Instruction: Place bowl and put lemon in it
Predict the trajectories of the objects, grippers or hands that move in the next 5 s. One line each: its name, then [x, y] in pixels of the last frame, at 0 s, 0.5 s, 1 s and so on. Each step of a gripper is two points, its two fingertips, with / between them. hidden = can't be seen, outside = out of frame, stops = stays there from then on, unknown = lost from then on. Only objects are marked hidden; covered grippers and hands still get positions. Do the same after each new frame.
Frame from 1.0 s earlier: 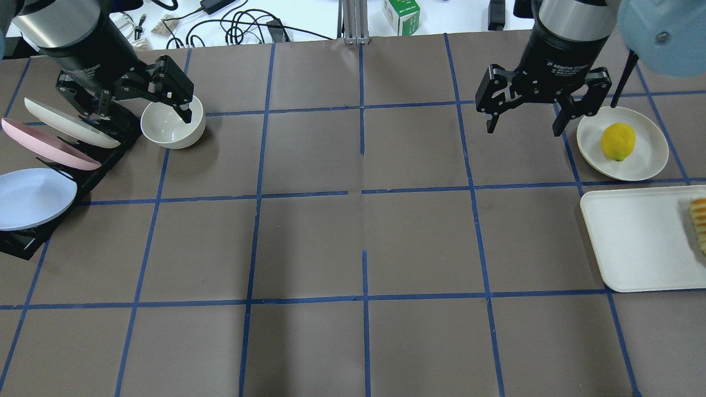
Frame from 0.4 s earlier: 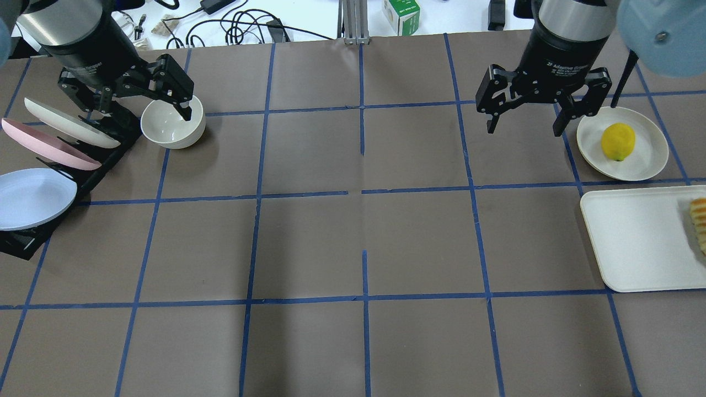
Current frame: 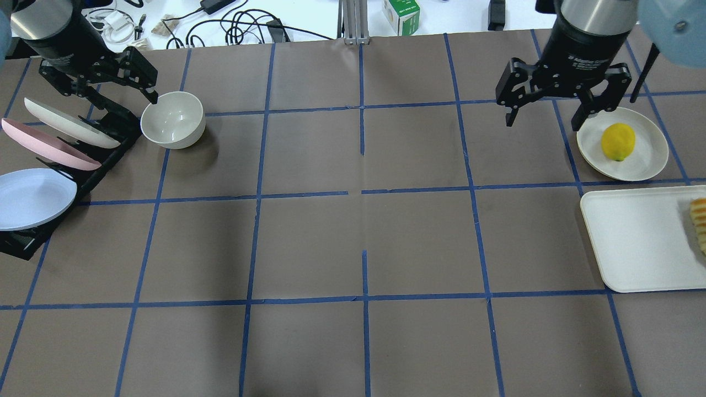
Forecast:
white bowl: [173, 120] [173, 120] [173, 120] [173, 120] [173, 120] [179, 118] [189, 113] [204, 110] [303, 116] [354, 154] [360, 166]
yellow lemon: [618, 141] [618, 141] [618, 141] [618, 141] [618, 141] [614, 136] [606, 127] [598, 118] [588, 117] [557, 113] [528, 109]
robot's left gripper: [107, 106]/[156, 100] [109, 119]/[149, 115] [122, 128]/[158, 125] [129, 125]/[164, 122] [140, 127]/[172, 124] [152, 128]/[166, 127] [156, 124]/[156, 124] [179, 113]/[179, 113] [277, 123]/[277, 123] [326, 163]/[326, 163] [331, 174]/[333, 174]
robot's right gripper: [511, 124]/[571, 128] [593, 106]/[650, 110] [621, 116]/[668, 123] [607, 132]/[649, 139] [601, 138]/[641, 144] [603, 139]/[631, 143] [601, 129]/[628, 132] [582, 118]/[610, 121] [570, 117]/[599, 121] [537, 114]/[567, 119] [517, 110]/[547, 115]

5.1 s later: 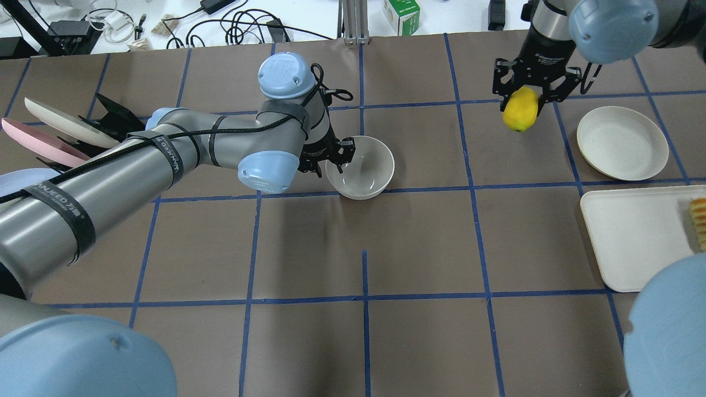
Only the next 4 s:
yellow lemon: [521, 108] [452, 119] [391, 135] [361, 161] [361, 172] stops
robot's left gripper: [324, 173]/[336, 171] [265, 143]/[309, 140] [195, 123]/[247, 120] [175, 131]/[228, 129] [168, 128]/[221, 127] stops
robot's right gripper: [504, 110]/[534, 114] [437, 119]/[467, 123] [377, 133]/[404, 137] [348, 159]/[374, 162] [350, 173]/[375, 176] [349, 175]/[377, 179] [352, 152]/[392, 159] [410, 135]/[460, 140] [474, 151]/[531, 154]

